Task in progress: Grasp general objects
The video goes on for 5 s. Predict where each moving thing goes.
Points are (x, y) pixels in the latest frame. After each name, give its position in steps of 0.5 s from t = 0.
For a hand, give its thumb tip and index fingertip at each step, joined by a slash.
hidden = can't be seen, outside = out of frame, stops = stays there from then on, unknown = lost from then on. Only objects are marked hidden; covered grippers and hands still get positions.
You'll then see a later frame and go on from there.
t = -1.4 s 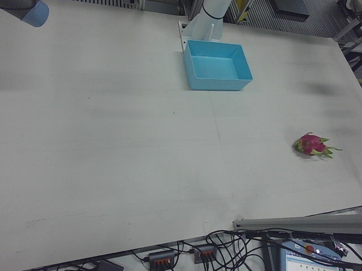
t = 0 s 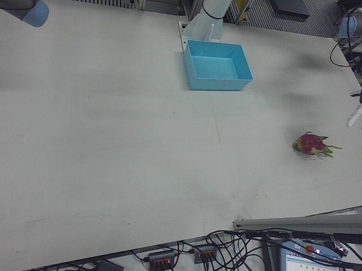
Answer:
pink dragon fruit: (312, 145) (312, 145) (312, 145) (312, 144) (312, 144) (311, 144) (311, 143) (310, 143) (311, 141) (313, 138) (315, 136)
white robot hand: (351, 94)/(348, 125) (331, 102)/(328, 136) (313, 110)/(313, 147) (302, 117)/(310, 155) (301, 120)/(312, 158) (300, 122)/(314, 161) (299, 124)/(314, 160) (298, 125)/(311, 156) (298, 125)/(311, 152) (298, 124)/(313, 147) (299, 124)/(316, 143)

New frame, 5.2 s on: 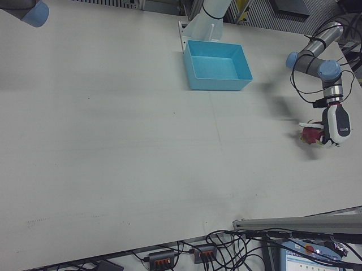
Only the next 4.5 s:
pink dragon fruit: (316, 134) (328, 119) (340, 103) (346, 86) (322, 67) (296, 53) (269, 40) (248, 43) (231, 58) (221, 67)
white robot hand: (299, 124)/(317, 141) (315, 103)/(331, 126) (330, 82)/(346, 110) (341, 60)/(354, 94) (321, 38)/(320, 74) (299, 24)/(289, 57) (276, 11)/(258, 39) (268, 14)/(244, 38) (272, 28)/(243, 50) (275, 36)/(242, 57)

